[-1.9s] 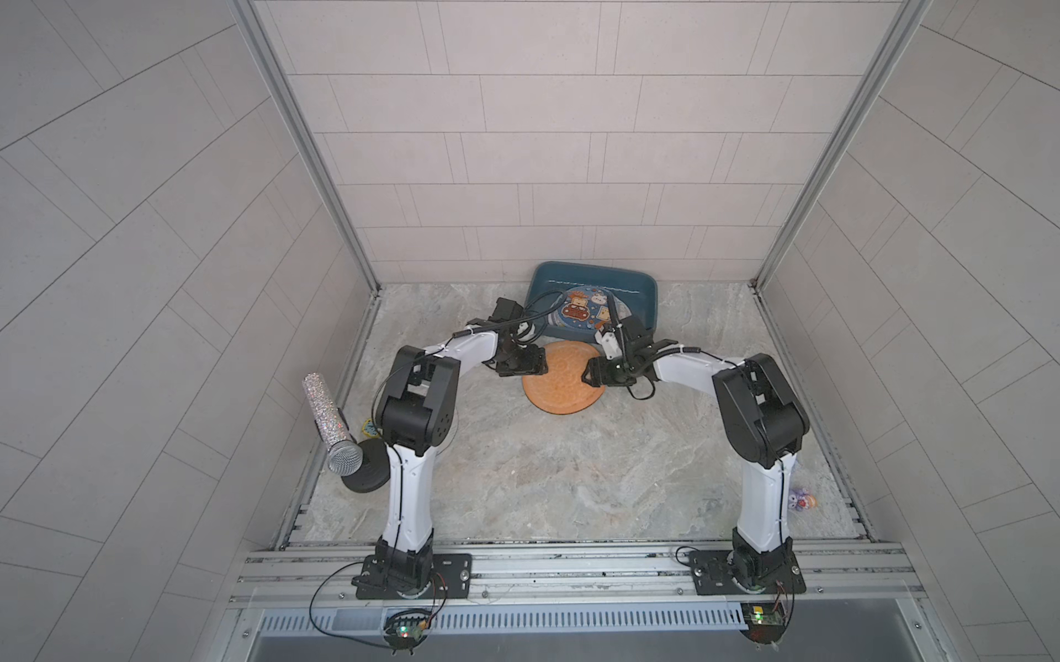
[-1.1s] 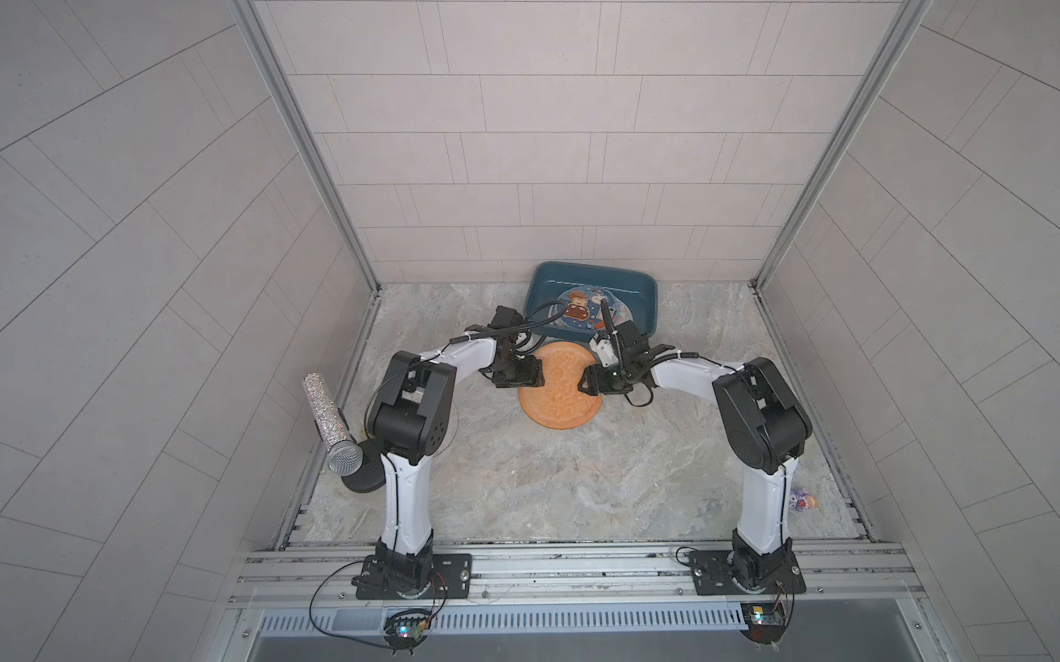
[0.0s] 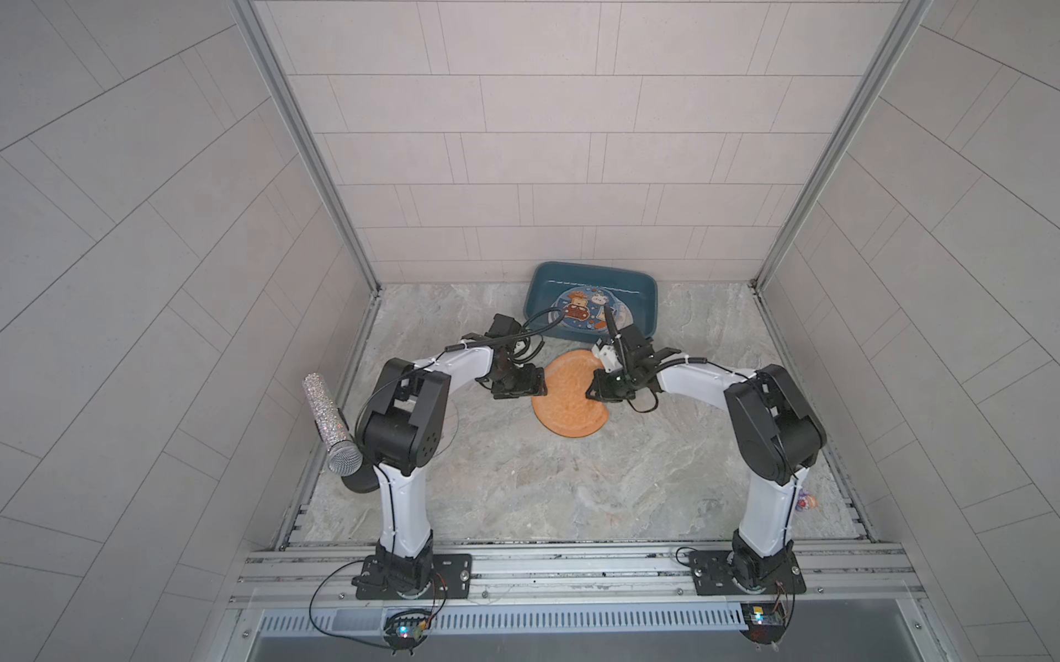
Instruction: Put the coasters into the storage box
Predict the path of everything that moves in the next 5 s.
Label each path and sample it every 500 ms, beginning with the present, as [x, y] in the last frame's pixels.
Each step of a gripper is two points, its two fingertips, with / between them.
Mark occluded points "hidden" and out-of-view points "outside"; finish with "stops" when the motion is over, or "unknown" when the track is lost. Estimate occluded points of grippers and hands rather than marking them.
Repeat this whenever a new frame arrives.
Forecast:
orange round coaster: [571, 394] [591, 326] [597, 308] [602, 303] [605, 306] [597, 308] stops
left gripper: [545, 392]/[543, 371] [533, 382]/[525, 361] [534, 386]/[526, 363] [535, 386]/[526, 363] [534, 384]/[525, 360] [532, 382]/[524, 359] [506, 384]/[500, 361] [460, 377]/[452, 355] [432, 373]/[421, 352] [423, 373]/[412, 353] [437, 384]/[426, 364]
right gripper: [586, 396]/[590, 389] [605, 333]/[606, 326] [609, 315]/[612, 309] [613, 310]/[616, 305] [617, 313]/[623, 302] [617, 314]/[625, 297] [615, 309]/[624, 291] [592, 339]/[603, 321] [586, 352]/[599, 334] stops

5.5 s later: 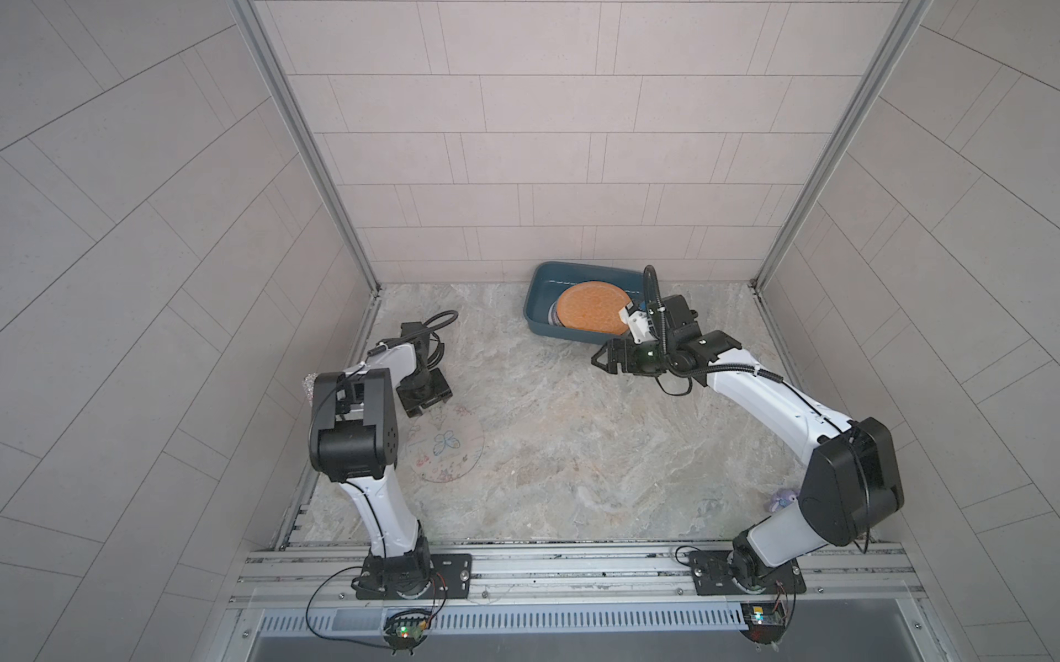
pale floral coaster: [437, 445] [462, 465] [460, 467] [460, 467] [471, 463] [492, 456] [526, 447] [532, 447] stops
left gripper: [451, 394]/[441, 374] [487, 402]/[479, 381] [469, 427]/[455, 405] [462, 435]/[447, 414] [472, 439]/[457, 417] [492, 438]/[481, 415] [526, 434]/[518, 410] [524, 438]/[518, 414] stops
right gripper: [591, 361]/[606, 343] [595, 367]/[608, 349] [595, 369]/[608, 349] [593, 370]/[608, 351] [592, 374]/[606, 354] [587, 380]/[600, 360] [571, 406]/[583, 384] [563, 433]/[572, 409] [559, 438]/[568, 413] stops

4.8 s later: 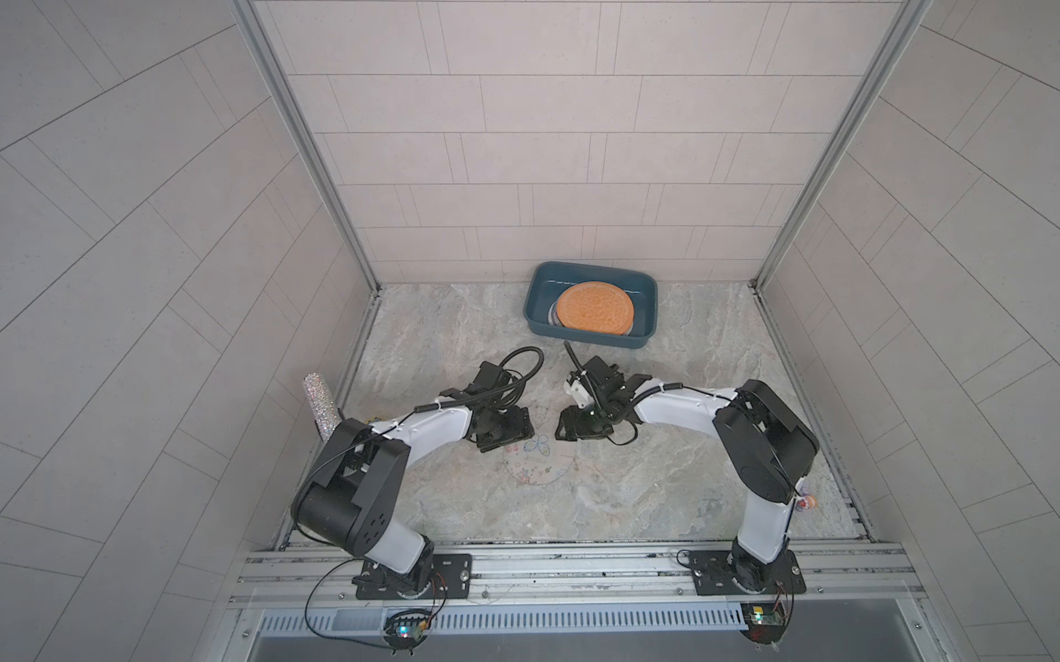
pale floral coaster: [535, 447] [536, 450] [535, 437] [542, 389] [570, 337] [600, 303] [596, 304] [583, 308] stops
left gripper: [533, 434]/[527, 410] [524, 441]/[520, 427] [523, 424]/[521, 416] [541, 368]/[540, 362] [569, 321]/[566, 315] [595, 293]/[591, 286] [591, 296]/[586, 288] [577, 302]/[571, 289] [567, 317]/[564, 300] [532, 351]/[532, 331] [474, 387]/[470, 366]
right gripper: [555, 437]/[563, 412] [555, 437]/[563, 412] [566, 436]/[576, 411] [588, 433]/[601, 408] [597, 425]/[613, 403] [605, 415]/[623, 396] [605, 416]/[623, 396] [606, 418]/[623, 396] [613, 409]/[628, 388] [626, 384]/[638, 366] [659, 382]/[659, 361]

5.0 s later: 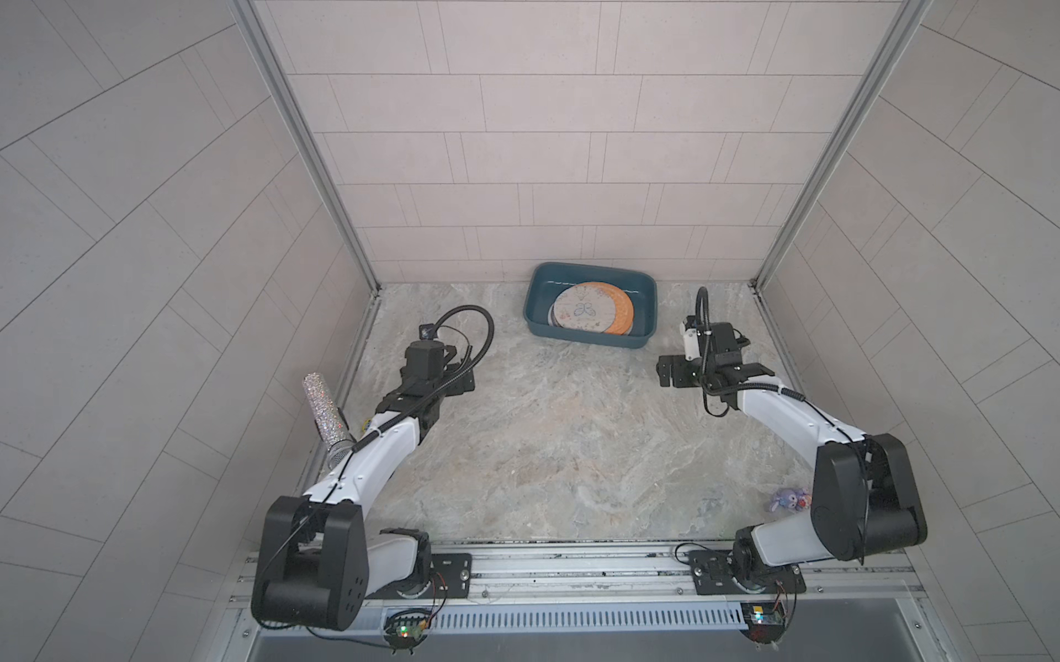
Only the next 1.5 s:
right gripper: [659, 382]/[659, 361] [666, 388]/[666, 367] [672, 394]/[673, 373] [677, 399]/[679, 377]

